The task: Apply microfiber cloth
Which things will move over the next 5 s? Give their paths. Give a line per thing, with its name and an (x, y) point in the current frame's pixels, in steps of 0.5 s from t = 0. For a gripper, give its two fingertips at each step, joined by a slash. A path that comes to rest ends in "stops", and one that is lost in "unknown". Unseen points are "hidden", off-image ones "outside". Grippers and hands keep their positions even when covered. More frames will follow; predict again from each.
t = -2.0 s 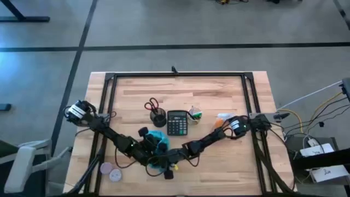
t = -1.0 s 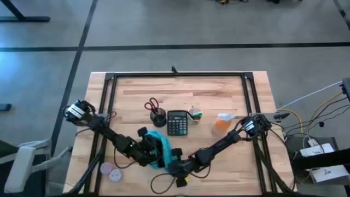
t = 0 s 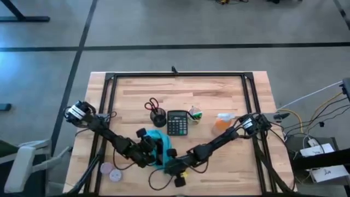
left gripper: (157, 146)/(156, 150) (158, 146)/(157, 150) (158, 146)/(157, 150) (157, 146)/(156, 150) (156, 146)/(156, 150) (157, 146)/(156, 150) (157, 147)/(156, 151) (154, 158)/(156, 160) (156, 160)/(158, 163) (158, 159)/(160, 161) (159, 157)/(161, 160)
right gripper: (161, 167)/(162, 170) (155, 159)/(156, 162) (152, 157)/(153, 160) (157, 163)/(158, 165) (166, 164)/(167, 166) (163, 163)/(164, 166) (163, 165)/(164, 168) (161, 158)/(162, 160) (159, 140)/(159, 143) (158, 139)/(158, 142) (156, 137)/(157, 139)

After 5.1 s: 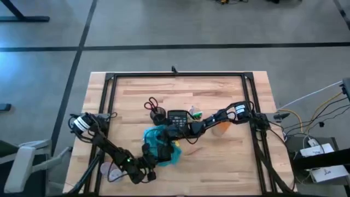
phone in pink case: (163, 149) (163, 149) (160, 149) (163, 149) (160, 149) (157, 149) (158, 150) (159, 150) (158, 150) (158, 151) (155, 151)
left gripper: (159, 156)/(161, 159) (159, 159)/(160, 161) (155, 158)/(157, 160) (155, 158)/(157, 160) (151, 156)/(152, 159) (146, 153)/(147, 156) (147, 152)/(148, 155) (147, 152)/(148, 155) (148, 154)/(149, 156) (152, 157)/(153, 160) (147, 156)/(148, 158)
right gripper: (156, 136)/(156, 139) (162, 135)/(162, 138) (163, 159)/(164, 161) (177, 151)/(178, 154) (177, 148)/(178, 151) (166, 151)/(167, 156) (165, 147)/(166, 154) (165, 148)/(168, 156) (157, 152)/(162, 160) (154, 154)/(158, 161) (156, 153)/(159, 159)

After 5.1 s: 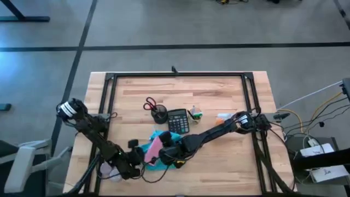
teal microfiber cloth: (160, 151) (160, 151) (159, 150) (158, 148) (157, 146) (156, 144) (156, 143) (157, 142) stops
phone in pink case: (154, 150) (157, 149) (156, 150) (156, 148) (155, 146) (155, 145) (155, 143) (156, 143) stops
right gripper: (156, 153)/(159, 158) (164, 153)/(165, 158) (153, 154)/(154, 157) (152, 150)/(153, 153) (150, 147)/(152, 150) (151, 143)/(152, 146) (154, 138)/(155, 142) (158, 136)/(159, 139) (161, 140)/(163, 143) stops

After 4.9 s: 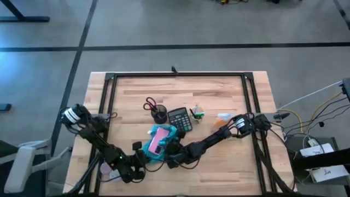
teal microfiber cloth: (160, 143) (156, 141) (158, 144) (160, 147) (162, 148) (166, 148) (172, 150) stops
phone in pink case: (159, 141) (155, 141) (157, 143) (159, 145) (161, 146) stops
left gripper: (150, 157)/(151, 160) (150, 157)/(151, 160) (149, 157)/(150, 160) (148, 158)/(148, 160) (152, 151)/(152, 155) (155, 147)/(156, 151) (155, 148)/(156, 152) (156, 149)/(157, 152) (157, 147)/(158, 151) (156, 145)/(157, 148) (155, 144)/(156, 148)
right gripper: (165, 141)/(166, 144) (157, 140)/(158, 143) (160, 146)/(161, 149) (163, 152)/(164, 156) (165, 152)/(166, 155) (168, 147)/(170, 151) (170, 146)/(172, 151) (164, 149)/(166, 156) (163, 150)/(166, 156) (161, 151)/(164, 156) (159, 150)/(162, 155)

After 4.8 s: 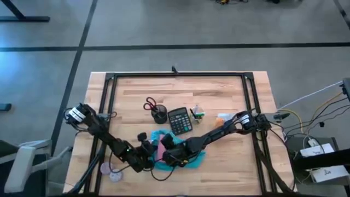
teal microfiber cloth: (174, 150) (173, 151) (172, 151) (170, 150) (167, 148) stops
phone in pink case: (162, 148) (160, 148) (157, 148) (154, 141) (150, 130) (160, 145) (165, 153) (166, 151) (167, 149) (166, 149) (161, 150)
left gripper: (157, 145)/(158, 148) (152, 143)/(153, 147) (147, 142)/(148, 145) (145, 143)/(146, 146) (145, 147)/(146, 150) (146, 150)/(146, 153) (146, 151)/(147, 154) (147, 150)/(147, 154) (147, 150)/(147, 155) (149, 150)/(149, 154) (151, 148)/(151, 152)
right gripper: (160, 152)/(163, 156) (158, 149)/(160, 153) (156, 146)/(158, 151) (154, 138)/(156, 142) (153, 126)/(155, 130) (160, 140)/(162, 145) (164, 147)/(166, 153) (166, 145)/(168, 151) (167, 142)/(169, 149) (160, 145)/(163, 151) (152, 145)/(154, 152)

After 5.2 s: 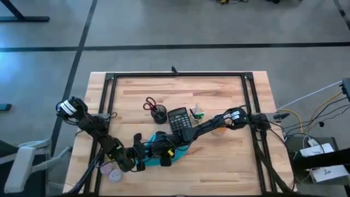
phone in pink case: (158, 150) (156, 150) (157, 151) (157, 151) (158, 152) (159, 154) (159, 155) (159, 156) (159, 156) (158, 158) (157, 160)
right gripper: (149, 146)/(150, 152) (149, 145)/(151, 152) (151, 146)/(154, 153) (152, 148)/(156, 153) (155, 150)/(160, 154) (164, 154)/(167, 156) (161, 154)/(165, 155) (156, 152)/(159, 154) (150, 149)/(154, 153) (148, 150)/(152, 153) (146, 151)/(149, 154)

